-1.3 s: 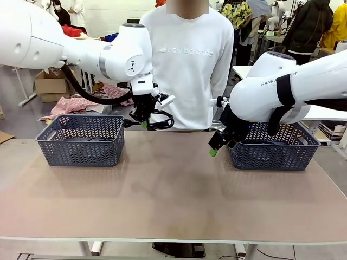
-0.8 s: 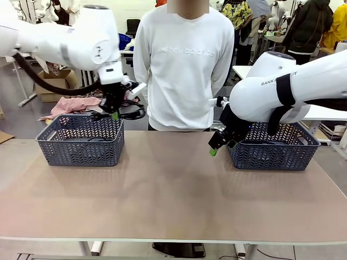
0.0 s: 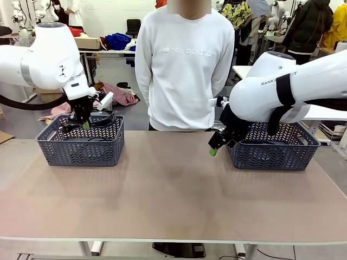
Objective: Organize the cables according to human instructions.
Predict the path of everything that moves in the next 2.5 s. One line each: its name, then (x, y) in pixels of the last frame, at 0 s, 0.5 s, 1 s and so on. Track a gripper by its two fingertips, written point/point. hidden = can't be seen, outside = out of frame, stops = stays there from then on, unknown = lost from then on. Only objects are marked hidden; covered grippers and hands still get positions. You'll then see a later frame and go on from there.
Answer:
coiled black cable: (90, 123) (91, 128) (92, 141) stops
robot's left gripper: (87, 128)/(89, 125) (89, 131)/(91, 129) (87, 135)/(92, 126) (84, 134)/(94, 119) (84, 137)/(95, 123) (87, 137)/(97, 123)

